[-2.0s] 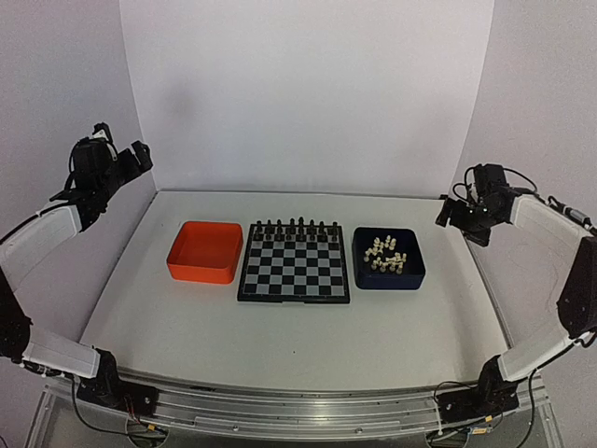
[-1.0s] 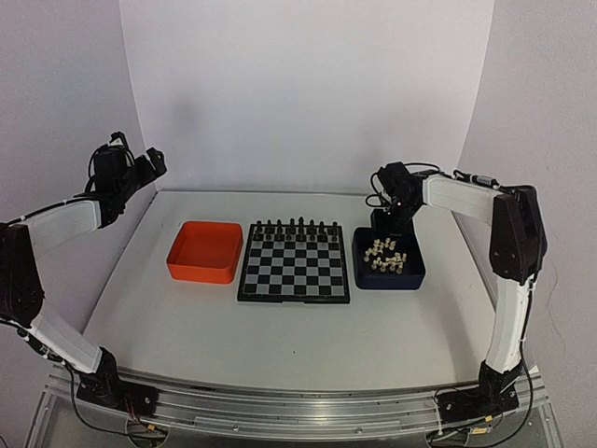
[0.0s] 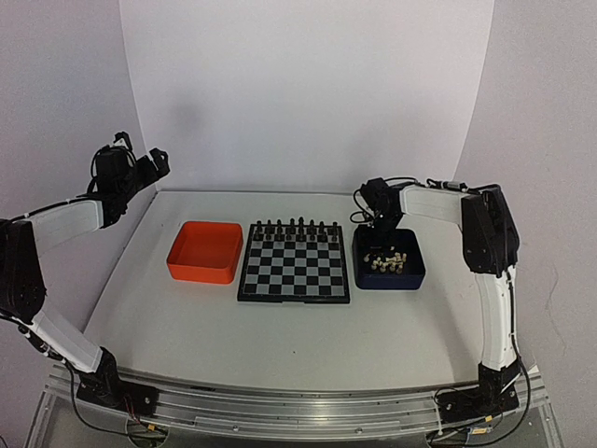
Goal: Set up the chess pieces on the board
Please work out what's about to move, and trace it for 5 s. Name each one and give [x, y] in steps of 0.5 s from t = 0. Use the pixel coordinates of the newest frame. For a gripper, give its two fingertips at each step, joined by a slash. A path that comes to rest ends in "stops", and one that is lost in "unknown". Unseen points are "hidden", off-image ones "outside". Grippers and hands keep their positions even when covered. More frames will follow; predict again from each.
white rook: [367, 256] [366, 255] [353, 248] [339, 272] [336, 284] [339, 288] stops
robot's left gripper: [140, 172]/[166, 156] [140, 173]/[166, 156] [140, 178]/[166, 161] [137, 187]/[164, 171] [141, 197]/[168, 183] [142, 197]/[169, 184] [142, 197]/[169, 184] [141, 197]/[169, 184] [137, 190]/[165, 177] [143, 183]/[169, 169] [149, 189]/[172, 171]
robot's right gripper: [364, 253]/[372, 253] [365, 253]/[367, 253] [358, 237]/[360, 237] [333, 272]/[335, 271] [335, 282]/[338, 281] [338, 286]/[340, 285] [337, 286]/[339, 285] [333, 288]/[342, 286] [325, 272]/[356, 263] [363, 226]/[395, 224] [395, 223]/[421, 228]

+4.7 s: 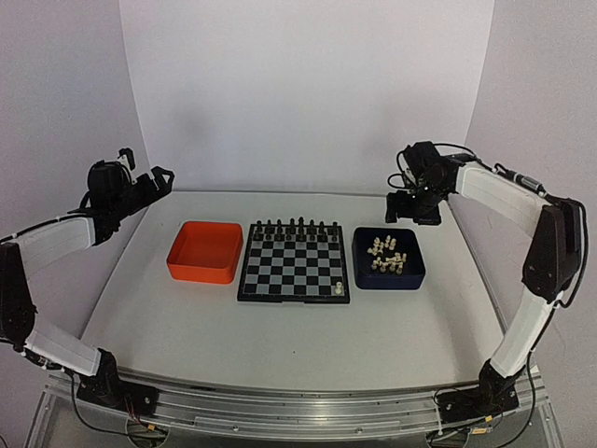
white knight: [393, 245] [393, 245] [393, 245] [393, 245] [393, 245] [393, 245] [393, 245] [393, 245] [393, 245] [394, 243] [398, 230]
robot's right gripper: [387, 220]/[417, 222] [393, 229]/[414, 234] [393, 235]/[406, 240] [391, 235]/[401, 239] [392, 235]/[399, 238] [392, 235]/[399, 237] [392, 236]/[399, 239] [392, 236]/[398, 239] [393, 239]/[397, 241] [394, 239]/[395, 240] [402, 226]/[402, 226]

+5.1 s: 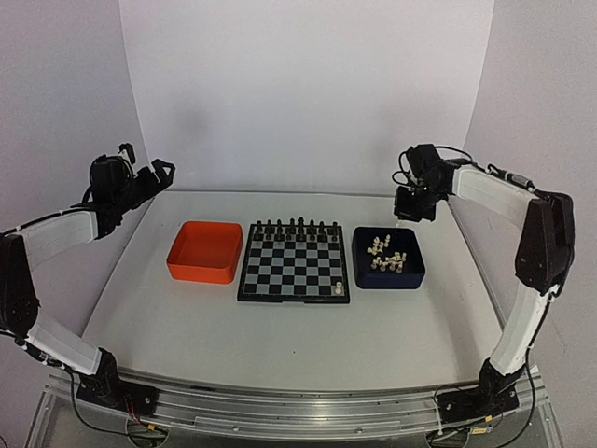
white knight: [399, 221] [332, 245] [324, 270] [323, 281] [326, 285] stops
robot's left gripper: [150, 185]/[173, 168] [153, 185]/[176, 168] [158, 192]/[181, 177] [159, 194]/[183, 180] [159, 194]/[183, 180] [159, 194]/[183, 180] [159, 195]/[183, 181] [160, 195]/[183, 181] [160, 195]/[183, 181] [158, 192]/[182, 178] [158, 187]/[181, 172]
robot's right gripper: [399, 218]/[400, 218] [332, 242]/[333, 242] [323, 269]/[324, 269] [324, 276]/[325, 276] [325, 278]/[326, 278] [327, 283]/[328, 283] [327, 283]/[327, 283] [325, 282]/[329, 282] [320, 283]/[334, 282] [324, 236]/[356, 235] [388, 222]/[416, 228]

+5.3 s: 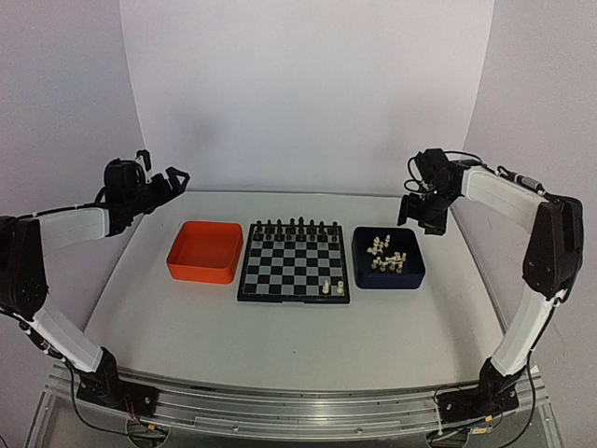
white bishop: [387, 242] [387, 242] [387, 242] [387, 242] [389, 242] [391, 243] [381, 242] [350, 236] [311, 268] [309, 279] [310, 283]
robot's left gripper: [165, 193]/[188, 177] [175, 184]/[198, 169] [178, 186]/[201, 171] [177, 187]/[201, 172] [177, 187]/[201, 172] [177, 187]/[201, 172] [176, 185]/[200, 170] [171, 181]/[196, 167] [168, 190]/[193, 176] [172, 192]/[197, 179] [172, 192]/[197, 179]
robot's right gripper: [399, 224]/[424, 232] [391, 237]/[410, 245] [388, 231]/[401, 237] [386, 235]/[395, 238] [386, 236]/[392, 238] [388, 236]/[390, 236] [396, 234]/[398, 234] [354, 226]/[356, 226] [307, 262]/[309, 262] [309, 274]/[311, 274] [309, 282]/[311, 281]

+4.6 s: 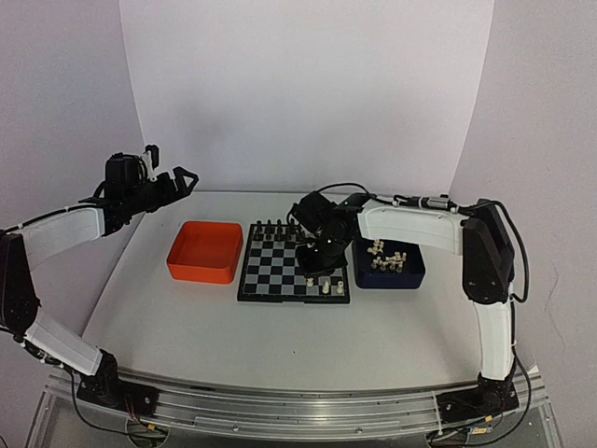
robot's left gripper: [172, 192]/[197, 179] [172, 192]/[197, 179] [172, 192]/[197, 179] [172, 191]/[197, 179] [170, 188]/[195, 176] [172, 183]/[196, 171] [177, 175]/[201, 161] [186, 170]/[210, 155] [188, 173]/[212, 159] stops
robot's right gripper: [309, 275]/[311, 275] [309, 282]/[311, 281] [309, 282]/[312, 282] [305, 282]/[316, 280] [298, 262]/[326, 255] [364, 206]/[399, 212] [394, 215]/[420, 229] [390, 223]/[405, 234] [384, 235]/[395, 244] [382, 240]/[391, 246] [381, 240]/[388, 246]

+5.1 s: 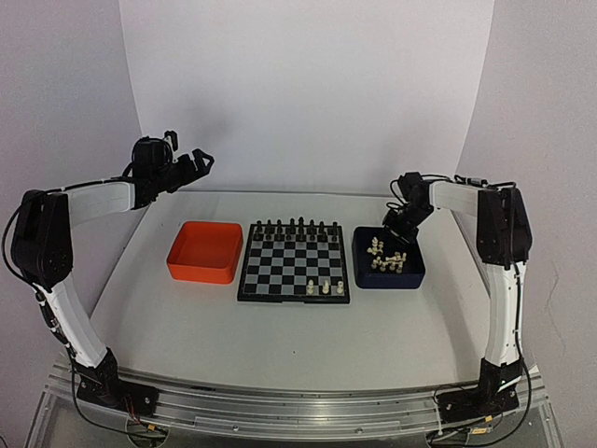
white chess piece: [381, 247] [381, 248] [382, 250] [382, 250] [383, 251] [383, 251] [383, 251] [391, 238] [389, 218] [348, 217] [324, 217]
robot's left gripper: [189, 174]/[212, 160] [189, 174]/[212, 160] [188, 174]/[212, 160] [187, 174]/[211, 160] [186, 174]/[211, 160] [186, 176]/[210, 162] [185, 177]/[210, 163] [186, 177]/[210, 163] [201, 170]/[222, 156] [257, 176]/[264, 166] [304, 209]/[309, 201]
robot's right gripper: [379, 241]/[387, 246] [380, 243]/[387, 248] [379, 249]/[385, 253] [380, 250]/[385, 253] [381, 251]/[387, 253] [382, 252]/[386, 252] [382, 251]/[386, 252] [387, 238]/[391, 239] [395, 221]/[398, 222] [348, 223]/[350, 222] [326, 223]/[327, 221]

